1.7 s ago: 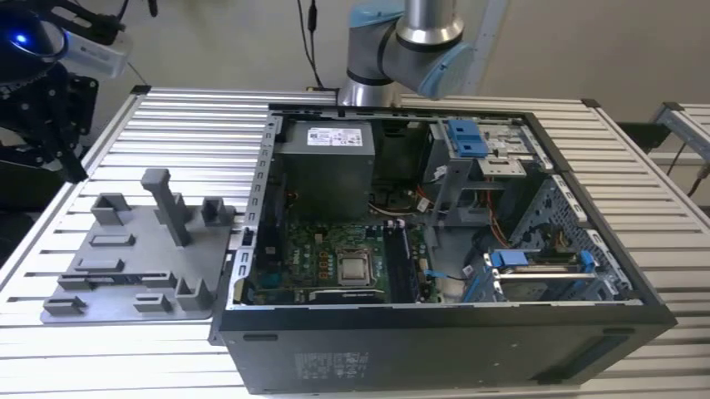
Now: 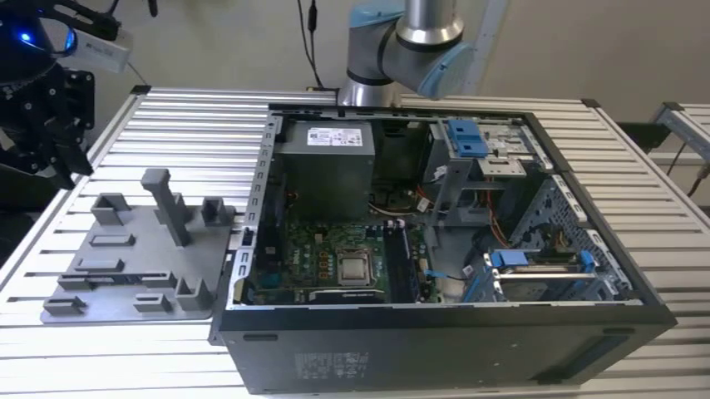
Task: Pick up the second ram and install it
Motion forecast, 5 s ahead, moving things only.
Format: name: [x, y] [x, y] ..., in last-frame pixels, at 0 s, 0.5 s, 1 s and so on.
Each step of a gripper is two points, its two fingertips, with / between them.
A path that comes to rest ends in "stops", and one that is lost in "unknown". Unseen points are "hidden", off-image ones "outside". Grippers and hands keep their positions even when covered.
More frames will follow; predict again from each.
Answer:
gripper: [81, 172]/[67, 185] [83, 170]/[65, 187] [83, 170]/[65, 187] [84, 173]/[67, 189] [86, 176]/[69, 192] [86, 177]/[69, 193] [86, 177]/[70, 194] [87, 179]/[70, 196] stops

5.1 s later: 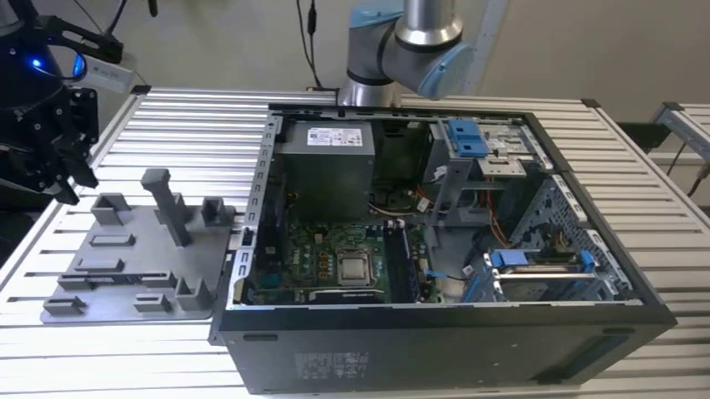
gripper: [87, 185]/[71, 201] [87, 186]/[71, 203] [87, 189]/[71, 205] [89, 192]/[74, 209] [91, 195]/[76, 212] [93, 197]/[79, 214] [94, 198]/[80, 215] [95, 200]/[81, 217] [97, 203]/[84, 220] stops

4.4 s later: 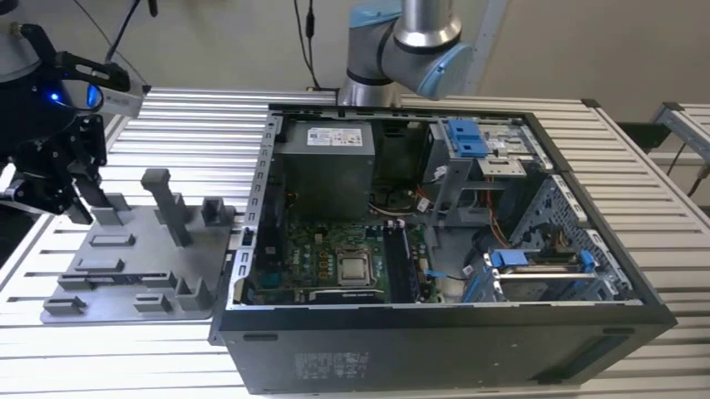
gripper: [98, 204]/[85, 221] [99, 206]/[86, 223] [99, 208]/[88, 225] [100, 209]/[89, 226] [101, 211]/[90, 228] [102, 212]/[91, 229] [102, 213]/[92, 230] stops

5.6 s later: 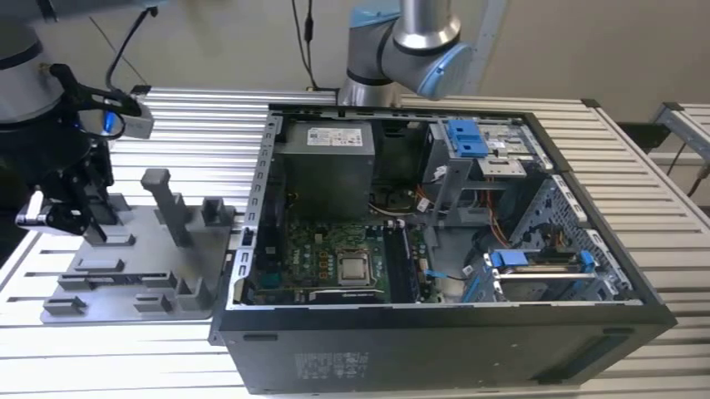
gripper: [107, 223]/[98, 240] [108, 229]/[99, 246] [109, 236]/[100, 253] [110, 241]/[101, 258] [110, 241]/[102, 259] [110, 242]/[102, 259] [111, 244]/[103, 261] [113, 246]/[104, 263] [114, 250]/[106, 267] stops

